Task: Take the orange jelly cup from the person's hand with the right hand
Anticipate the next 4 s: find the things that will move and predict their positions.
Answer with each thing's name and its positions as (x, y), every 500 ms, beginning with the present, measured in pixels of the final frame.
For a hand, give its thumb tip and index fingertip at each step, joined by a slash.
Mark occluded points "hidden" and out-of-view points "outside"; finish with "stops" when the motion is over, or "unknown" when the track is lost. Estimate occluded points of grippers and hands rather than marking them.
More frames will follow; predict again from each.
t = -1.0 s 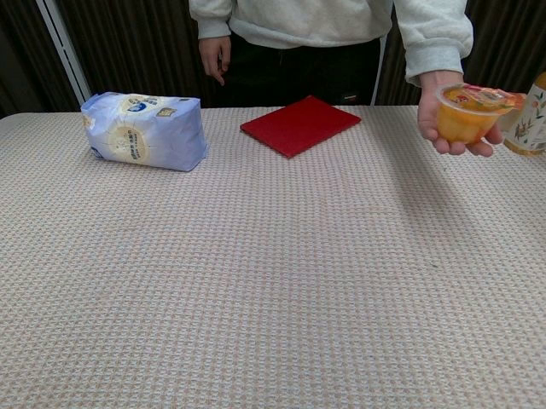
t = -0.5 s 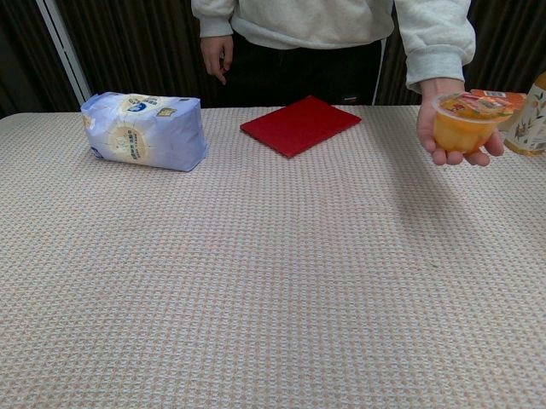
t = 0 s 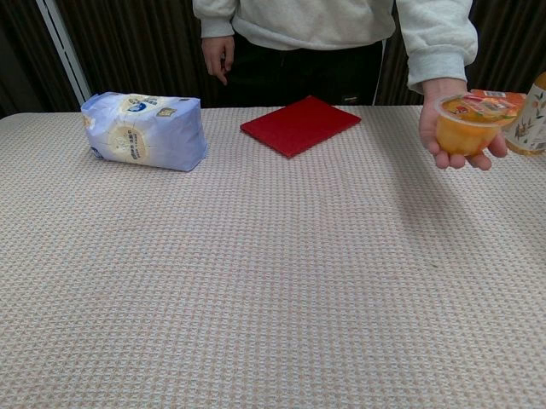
orange jelly cup: (470, 124) (472, 126) (470, 126) (468, 127) (465, 129) (462, 126) (483, 165) (513, 241) (525, 264)
right robot hand: outside outside (508, 138)/(462, 81) (472, 143)/(432, 91) (469, 149)/(436, 102) (466, 147)/(433, 97) (492, 188)/(447, 134) (526, 264)/(474, 208) (536, 284)/(485, 228)
human hand on the right: (502, 155)/(487, 168) (506, 157)/(488, 172) (506, 157)/(488, 173) (506, 157)/(487, 175) (504, 160)/(481, 180) (498, 160)/(464, 182) (499, 157)/(454, 186) stops

